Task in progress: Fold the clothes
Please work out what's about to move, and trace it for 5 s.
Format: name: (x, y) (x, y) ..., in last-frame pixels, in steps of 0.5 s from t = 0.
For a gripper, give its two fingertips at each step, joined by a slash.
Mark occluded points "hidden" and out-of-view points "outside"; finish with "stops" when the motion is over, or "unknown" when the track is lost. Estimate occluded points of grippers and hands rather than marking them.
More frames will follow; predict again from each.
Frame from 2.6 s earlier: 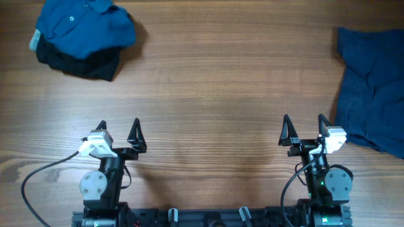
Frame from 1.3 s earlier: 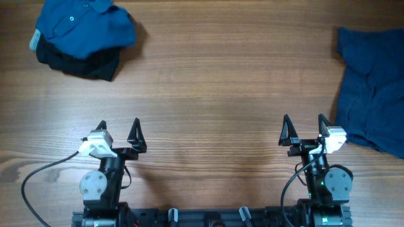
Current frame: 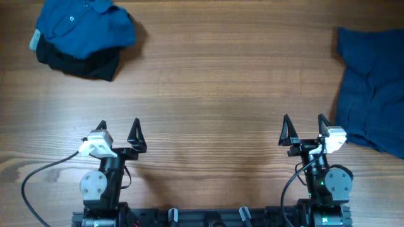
robot's right gripper: (287, 116)/(318, 115) (287, 116)/(318, 115) (287, 116)/(318, 115) (287, 116)/(318, 115) (278, 118)/(289, 119) (281, 124)/(299, 112) (322, 89)/(356, 108) (337, 107)/(365, 131) (355, 111)/(377, 141) (348, 114)/(368, 141) (341, 114)/(360, 139)

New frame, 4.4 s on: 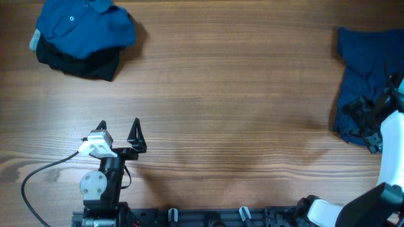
dark blue shorts: (376, 90) (376, 90) (375, 90) (374, 89) (335, 86) (246, 79) stops
robot's right gripper: (349, 114)/(369, 141) (342, 114)/(362, 140) (340, 120)/(352, 137) (335, 121)/(335, 121) (272, 92)/(273, 92) (183, 75)/(188, 78) (234, 70)/(249, 78) (295, 70)/(301, 72) (253, 79)/(261, 80) (225, 97)/(231, 96) (213, 109)/(213, 109)

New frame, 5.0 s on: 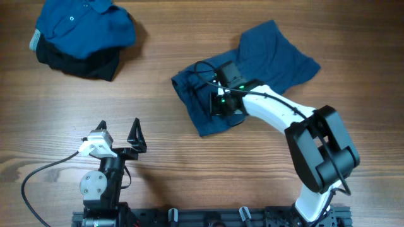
dark blue shorts: (244, 79) (213, 102) stops
robot's left gripper: (106, 122)/(136, 119) (106, 122)/(136, 119) (106, 122)/(136, 119) (106, 122)/(136, 119) (106, 122)/(136, 119) (105, 121)/(136, 119) (141, 119)/(164, 133) (149, 89)/(169, 101) (168, 99)/(200, 104) (181, 104)/(185, 103) (185, 118)/(185, 118)
robot's right gripper: (213, 109)/(213, 109) (161, 127)/(164, 127) (188, 101)/(194, 102) (255, 91)/(273, 95) (266, 99)/(280, 103) (264, 97)/(281, 102) (262, 97)/(282, 103) (259, 97)/(281, 104) (258, 97)/(282, 104) (264, 99)/(275, 102) (262, 98)/(262, 98)

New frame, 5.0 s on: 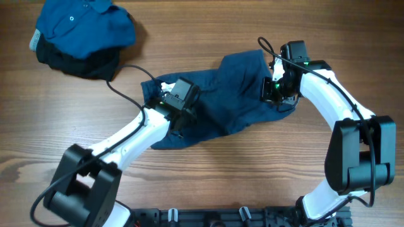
dark blue shorts: (213, 102) (214, 102) (216, 100) (219, 97) (223, 96) (226, 98) (230, 101) (233, 104) (233, 104) (233, 104) (229, 103)
robot's left gripper: (185, 118)/(185, 118) (192, 122)/(192, 122) (188, 124)/(189, 124) (175, 117)/(177, 116) (165, 111)/(168, 110) (159, 106)/(162, 105) (155, 100)/(157, 99) (169, 80)/(180, 77) (196, 95)/(202, 94) (190, 96)/(194, 95) (171, 94)/(176, 91)
robot's right gripper: (262, 98)/(262, 98) (256, 96)/(256, 96) (256, 105)/(257, 105) (268, 105)/(268, 105) (281, 111)/(281, 111) (286, 122)/(286, 123) (294, 129)/(294, 130) (276, 80)/(295, 86) (257, 95)/(261, 96) (271, 100)/(278, 102) (281, 96)/(290, 100)

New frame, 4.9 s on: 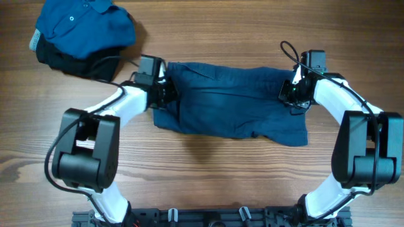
dark blue shorts: (231, 103) (221, 103) stops
robot's left gripper: (174, 94)/(179, 92) (157, 97)/(163, 93) (155, 105)/(164, 100) (190, 120)/(190, 120) (184, 129)/(184, 129) (163, 127)/(163, 127) (150, 118)/(158, 113) (135, 119)/(161, 105) stops
robot's right gripper: (281, 98)/(288, 100) (303, 104)/(310, 108) (282, 96)/(291, 100) (254, 122)/(258, 123) (255, 124)/(258, 126) (274, 123)/(275, 124) (279, 102)/(293, 111) (278, 94)/(304, 106) (272, 104)/(296, 113) (268, 101)/(286, 107) (264, 108)/(264, 108)

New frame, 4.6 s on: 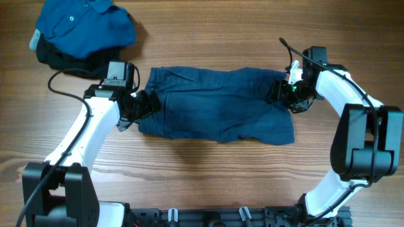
dark blue shorts: (218, 105) (222, 106) (225, 108) (226, 108) (226, 108) (226, 108) (229, 110) (231, 111) (207, 110) (187, 108) (186, 110)
robot's left gripper: (133, 121)/(159, 107) (133, 121)/(159, 107) (133, 121)/(159, 107) (139, 113)/(165, 101) (143, 105)/(166, 95) (151, 103)/(172, 94) (169, 105)/(182, 100) (172, 109)/(172, 109) (141, 104)/(141, 104) (126, 97)/(126, 97) (135, 97)/(165, 88)
robot's right gripper: (265, 100)/(282, 106) (264, 108)/(264, 108) (277, 113)/(277, 113) (275, 110)/(293, 119) (276, 93)/(302, 104) (272, 95)/(298, 105) (261, 96)/(288, 103) (261, 96)/(288, 103) (257, 97)/(284, 103) (254, 97)/(282, 102) (259, 98)/(288, 104)

